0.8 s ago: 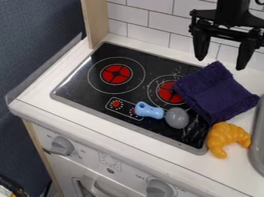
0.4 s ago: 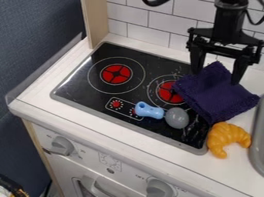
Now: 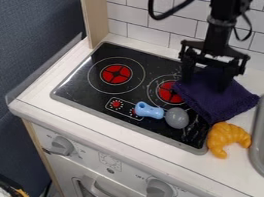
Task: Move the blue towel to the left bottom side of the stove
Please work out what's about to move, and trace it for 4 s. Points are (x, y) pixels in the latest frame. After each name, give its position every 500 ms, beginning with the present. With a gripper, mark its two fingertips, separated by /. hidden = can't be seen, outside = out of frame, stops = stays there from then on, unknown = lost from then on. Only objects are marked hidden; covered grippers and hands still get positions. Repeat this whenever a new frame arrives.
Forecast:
dark blue towel: (215, 92) (215, 92) (213, 92) (194, 81) (160, 70) (126, 64) (99, 65) (89, 75) (86, 85)
black robot gripper: (186, 83)/(221, 92) (186, 87)/(218, 96) (184, 87)/(214, 93) (162, 77)/(192, 80) (129, 70)/(158, 71) (97, 67)/(126, 65) (71, 72)/(100, 67) (60, 84)/(90, 77) (55, 96)/(87, 89)

